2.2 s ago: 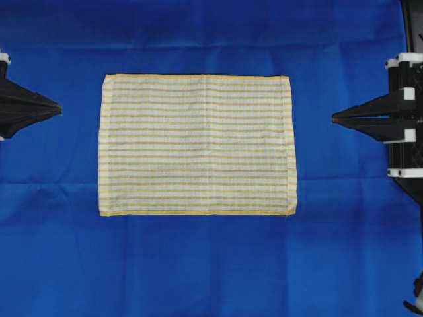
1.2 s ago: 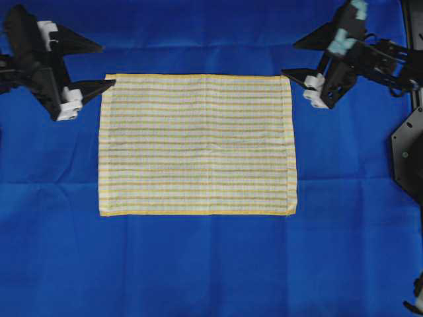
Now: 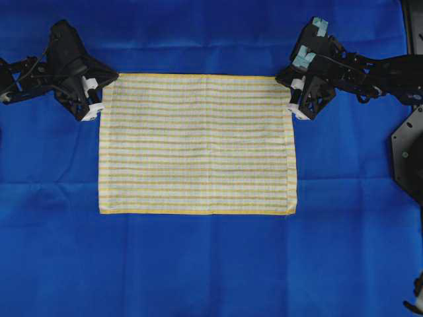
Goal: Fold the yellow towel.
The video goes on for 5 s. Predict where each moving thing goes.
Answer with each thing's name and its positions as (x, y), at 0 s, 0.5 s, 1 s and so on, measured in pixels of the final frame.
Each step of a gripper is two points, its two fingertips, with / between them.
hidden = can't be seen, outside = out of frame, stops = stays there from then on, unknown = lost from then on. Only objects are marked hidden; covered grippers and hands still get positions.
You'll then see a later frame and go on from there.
yellow striped towel: (198, 144) (197, 141) (196, 148) (196, 161) (196, 172) (195, 176) (196, 177) (196, 177) (196, 177) (196, 175) (200, 167)
robot's left gripper: (113, 74)/(115, 77) (111, 62)/(112, 65) (109, 84)/(110, 87) (107, 129)/(107, 133) (104, 180)/(103, 183) (104, 188)/(104, 192) (105, 175)/(104, 204) (110, 131)/(113, 159) (112, 127)/(117, 153) (111, 142)/(113, 147) (118, 137)/(119, 140)
robot's right gripper: (279, 79)/(282, 75) (282, 71)/(285, 67) (282, 79)/(285, 74) (287, 125)/(289, 120) (288, 171)/(289, 165) (285, 191)/(285, 185) (284, 205)/(286, 177) (282, 163)/(291, 129) (278, 155)/(290, 125) (282, 147)/(283, 142) (287, 136)/(288, 131)

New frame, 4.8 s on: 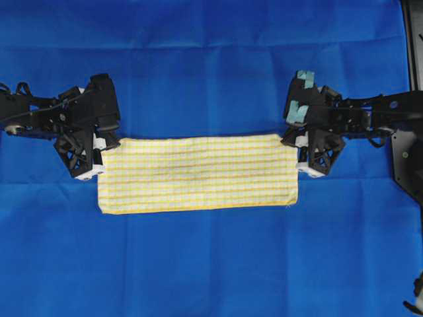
yellow striped towel: (198, 173) (203, 158) (216, 135) (229, 116) (246, 110) (256, 112) (255, 112) (232, 118) (212, 125) (203, 126) (200, 129)
robot's left gripper: (115, 141)/(116, 145) (118, 133)/(119, 136) (138, 155)/(139, 158) (198, 191)/(198, 195) (258, 197)/(258, 201) (276, 198)/(276, 202) (282, 199)/(282, 203) (233, 199)/(233, 203) (204, 200)/(204, 204) (199, 183)/(198, 221) (167, 126)/(172, 158)
robot's right gripper: (283, 142)/(285, 137) (289, 128)/(291, 123) (280, 89)/(283, 85) (259, 31)/(263, 27) (242, 9)/(246, 5) (249, 6)/(253, 2) (252, 6)/(256, 2) (209, 17)/(212, 13) (190, 28)/(194, 24) (179, 45)/(198, 15) (210, 40)/(228, 11)

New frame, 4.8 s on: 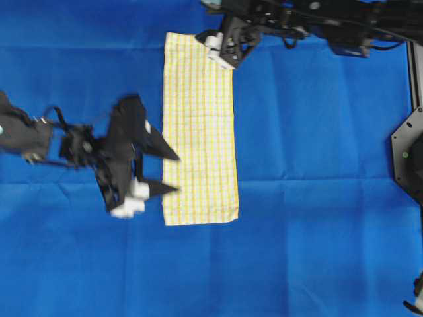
yellow striped towel: (200, 129) (200, 129) (200, 129) (200, 129) (200, 129) (200, 125) (200, 122) (200, 130) (200, 147) (199, 159) (199, 165)
robot's left gripper: (179, 158)/(180, 192) (159, 103)/(167, 140) (159, 57)/(172, 96) (166, 21)/(185, 55) (167, 30)/(179, 49) (182, 36)/(185, 39) (178, 34)/(181, 38) (176, 52)/(178, 55) (173, 123)/(175, 127) (176, 185)/(176, 190) (173, 192)/(173, 197)
robot's right gripper: (193, 37)/(211, 8) (230, 59)/(246, 28) (228, 53)/(246, 22) (220, 43)/(242, 18) (217, 46)/(237, 28) (224, 40)/(229, 36) (223, 34)/(228, 30) (224, 44)/(229, 39) (226, 112)/(230, 106) (229, 172)/(231, 165) (226, 185)/(228, 178)

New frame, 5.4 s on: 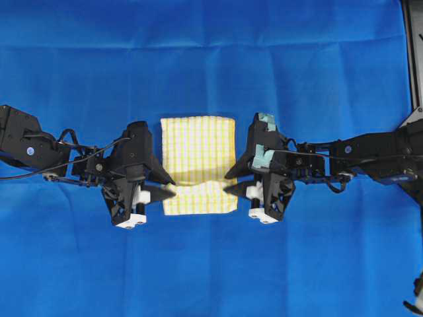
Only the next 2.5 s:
robot's left gripper: (173, 182)/(174, 196) (157, 170)/(157, 201) (118, 168)/(112, 201) (76, 156)/(67, 188) (58, 138)/(51, 169) (58, 138)/(51, 169)
robot's right gripper: (223, 193)/(229, 173) (237, 200)/(240, 163) (314, 189)/(307, 146) (350, 183)/(341, 141) (350, 174)/(344, 133) (350, 173)/(344, 133)

